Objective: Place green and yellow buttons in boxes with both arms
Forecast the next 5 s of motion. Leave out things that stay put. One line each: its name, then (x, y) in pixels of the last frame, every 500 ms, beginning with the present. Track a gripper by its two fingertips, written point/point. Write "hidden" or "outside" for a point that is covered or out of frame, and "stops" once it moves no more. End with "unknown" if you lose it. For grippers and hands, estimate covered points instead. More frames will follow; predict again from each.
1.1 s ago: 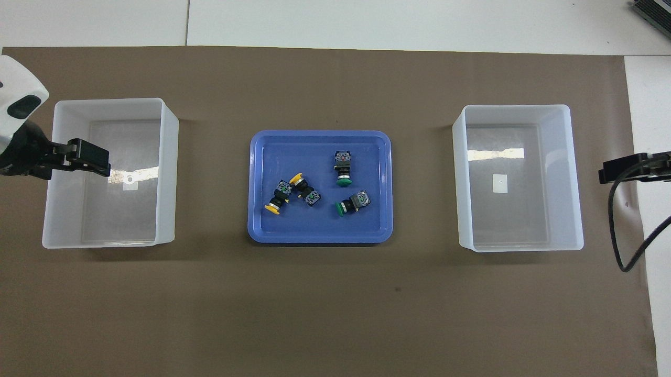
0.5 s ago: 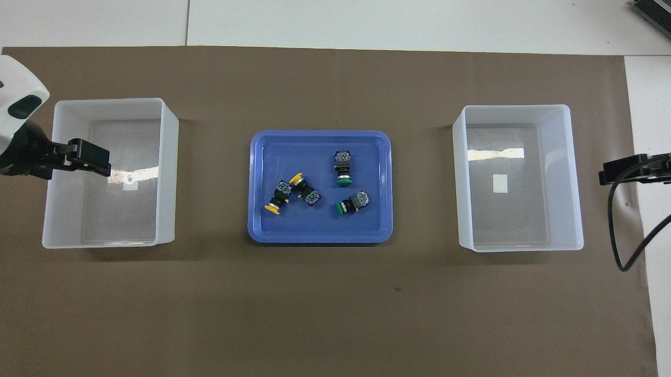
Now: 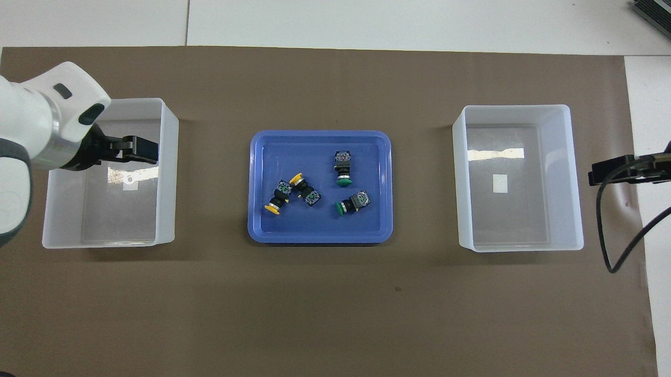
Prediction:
yellow button: (278, 198) (278, 198) (278, 198) hidden hidden (278, 198) (203, 157) (129, 153) (131, 175) (139, 182) hidden
green button: (353, 203) (353, 203) (353, 203) (353, 203) (353, 203) (353, 203) (354, 207) (357, 199) (420, 167) (504, 151) (518, 157)
robot's left gripper: (147, 156)/(95, 157) (240, 178)/(197, 174) (269, 189)/(230, 182) (298, 205)/(263, 195) (297, 210)/(273, 202) (286, 207)/(273, 203) (211, 159)/(195, 159) (114, 157)/(99, 157) (130, 174)/(104, 174) (156, 156)/(120, 159) (266, 152)/(239, 170)
robot's right gripper: (654, 176)/(595, 178) (580, 150)/(526, 153) (477, 144)/(431, 141) (399, 174)/(362, 160) (382, 204)/(349, 186) (371, 208)/(346, 193) (366, 211)/(347, 199) (364, 205)/(350, 197) (425, 167)/(408, 161) (525, 141)/(507, 142) (525, 153)/(510, 154)

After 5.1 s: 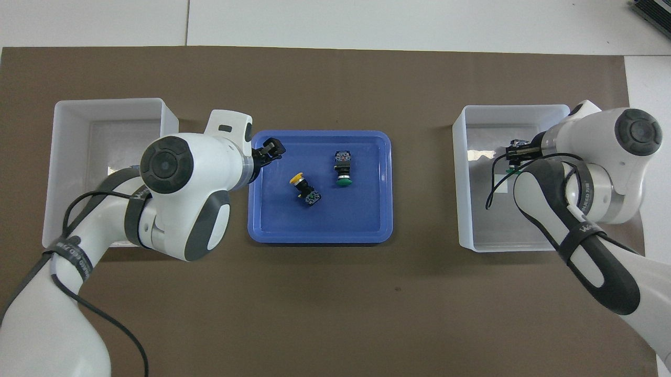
yellow button: (305, 190) (305, 190) (313, 186) (263, 166) (173, 153) (118, 171) (113, 193) stops
green button: (343, 169) (343, 169) (343, 169) (343, 169) (343, 169) (343, 169) hidden (394, 142) hidden (498, 183) (493, 188)
robot's left gripper: (278, 153)/(252, 172) (310, 160)/(290, 181) (314, 174)/(306, 183) (273, 147)/(263, 156) (169, 136)/(155, 142) (119, 160)/(105, 162) (123, 184)/(107, 187) (113, 166)/(74, 171) (95, 156)/(45, 159) (112, 178)/(54, 178) (114, 174)/(57, 174)
robot's right gripper: (524, 154)/(508, 155) (531, 153)/(505, 156) (517, 134)/(476, 140) (442, 142)/(402, 146) (371, 152)/(334, 153) (359, 163)/(326, 168) (354, 162)/(338, 165) (440, 128)/(420, 131) (513, 143)/(496, 150) (507, 179)/(488, 186) (523, 156)/(484, 163)

